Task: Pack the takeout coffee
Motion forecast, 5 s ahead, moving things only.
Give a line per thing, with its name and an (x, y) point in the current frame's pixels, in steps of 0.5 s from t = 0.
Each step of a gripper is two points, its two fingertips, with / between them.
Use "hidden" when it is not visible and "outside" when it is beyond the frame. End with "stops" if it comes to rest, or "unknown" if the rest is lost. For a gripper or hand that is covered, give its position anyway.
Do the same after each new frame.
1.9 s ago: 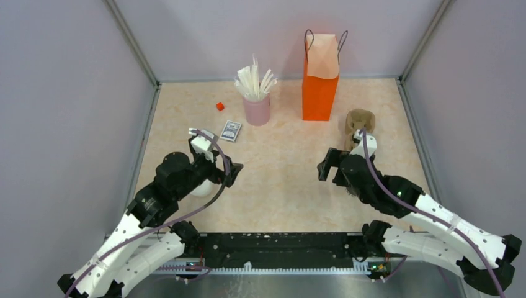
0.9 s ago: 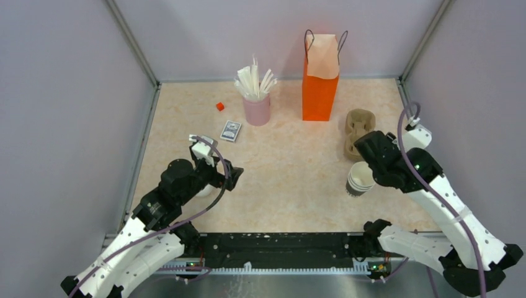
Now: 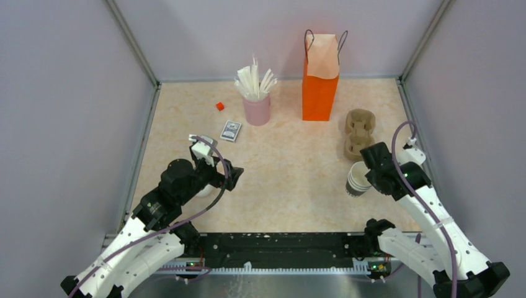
dark paper coffee cup: (361, 177) (361, 177) (364, 175) (371, 172) (377, 166) (374, 148) (315, 158) (285, 174) (282, 179) stops
stack of paper cups: (359, 180) (359, 180) (363, 179) (368, 179) (371, 179) (372, 179) (370, 179) (371, 178) (373, 178) hidden hidden
robot's left gripper: (221, 159)/(242, 168) (222, 159)/(243, 169) (223, 160)/(244, 169) (223, 160)/(244, 170) (224, 160)/(244, 170) (223, 159)/(244, 169) (215, 158)/(238, 165) (211, 158)/(234, 164) (211, 158)/(234, 164) (205, 161)/(229, 162) (197, 173)/(221, 167)
robot's right gripper: (376, 176)/(380, 180) (376, 178)/(378, 180) (381, 179)/(381, 179) (388, 176)/(388, 176) (396, 171)/(396, 171) (394, 150)/(394, 150) (328, 150)/(328, 150) (294, 167)/(294, 167) (290, 171)/(293, 170) (294, 164)/(309, 161) (301, 164)/(320, 161)

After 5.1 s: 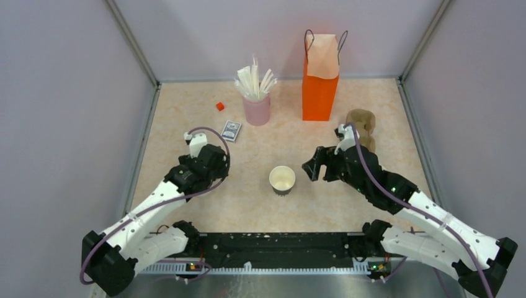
robot's left gripper: (196, 174)/(218, 167) (196, 175)/(209, 169) (200, 178)/(209, 174) (204, 175)/(207, 173) (206, 175)/(207, 174) (206, 172)/(206, 172) (205, 171)/(208, 170) (205, 172)/(208, 170) (204, 176)/(207, 174) (205, 174)/(205, 174) (208, 160)/(208, 160)
robot's right gripper: (303, 165)/(323, 161) (306, 166)/(325, 162) (306, 168)/(324, 164) (307, 170)/(325, 167) (307, 171)/(325, 167) (307, 171)/(324, 168) (304, 171)/(321, 168) (303, 171)/(320, 168) (304, 173)/(321, 169) (305, 173)/(321, 170) (298, 175)/(315, 170)

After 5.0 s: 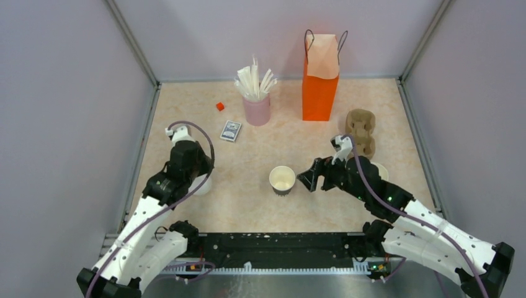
white cup lid: hidden (235, 156) (255, 158) (257, 160) (257, 161) (257, 162) (268, 162) (275, 167) (280, 175) stops
robot's left gripper: (209, 159)/(209, 159) (236, 151)/(236, 151) (251, 158)/(251, 158) (251, 159)/(251, 159) (252, 161)/(252, 161) (252, 161)/(252, 161) (251, 156)/(253, 163) (235, 159)/(251, 158) (224, 171)/(242, 168) stops
robot's right gripper: (298, 175)/(315, 169) (286, 165)/(298, 142) (261, 183)/(272, 152) (257, 173)/(272, 145) (253, 175)/(266, 147) (253, 175)/(264, 150) (260, 171)/(273, 149) (273, 175)/(287, 159) (276, 181)/(290, 166) (273, 179)/(288, 163) (277, 182)/(292, 165)

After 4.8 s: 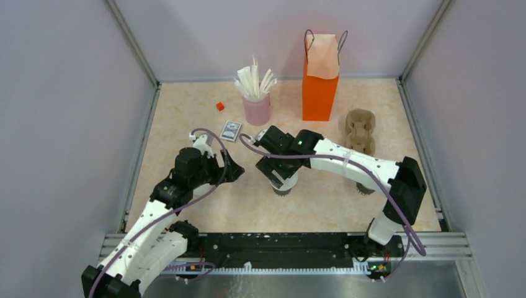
robot's left gripper: (225, 172)/(243, 169) (224, 172)/(243, 170) (231, 173)/(247, 172) (249, 178)/(260, 177) (255, 176)/(263, 174) (260, 182)/(267, 180) stops
robot's right gripper: (277, 182)/(292, 166) (277, 183)/(291, 167) (274, 182)/(291, 164) (283, 176)/(300, 163) (289, 170)/(301, 165) (285, 169)/(298, 163) (282, 174)/(294, 168) stops

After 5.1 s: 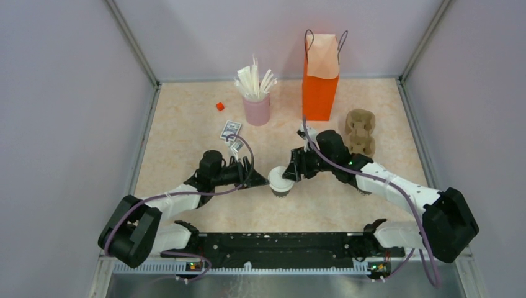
robot's left gripper: (264, 183)/(269, 181) (264, 182)/(269, 181) (264, 181)/(270, 180) (260, 185)/(268, 184) (260, 170)/(271, 169) (264, 171)/(273, 171) (268, 173)/(276, 173) (270, 173)/(277, 174) (270, 173)/(277, 173) (270, 174)/(276, 174) (270, 178)/(276, 177)
robot's right gripper: (283, 175)/(293, 171) (278, 176)/(291, 170) (277, 177)/(287, 171) (278, 176)/(288, 171) (277, 174)/(290, 168) (289, 168)/(299, 163) (293, 174)/(299, 172) (293, 176)/(298, 175) (295, 178)/(299, 176) (293, 177)/(297, 175) (291, 172)/(296, 169)

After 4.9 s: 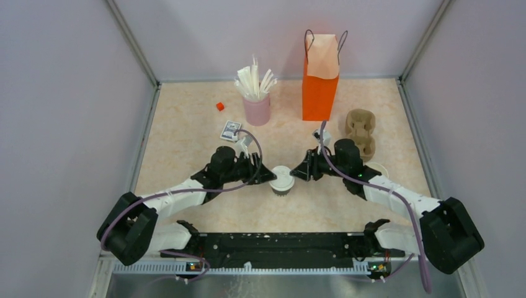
robot's right gripper: (291, 172)/(296, 169) (294, 174)/(300, 172) (294, 173)/(297, 173) (288, 176)/(290, 176) (291, 177)/(294, 177) (289, 178)/(292, 176) (289, 171)/(294, 169) (294, 169)/(301, 168) (290, 169)/(296, 168) (286, 163)/(293, 161) (290, 160)/(296, 159)

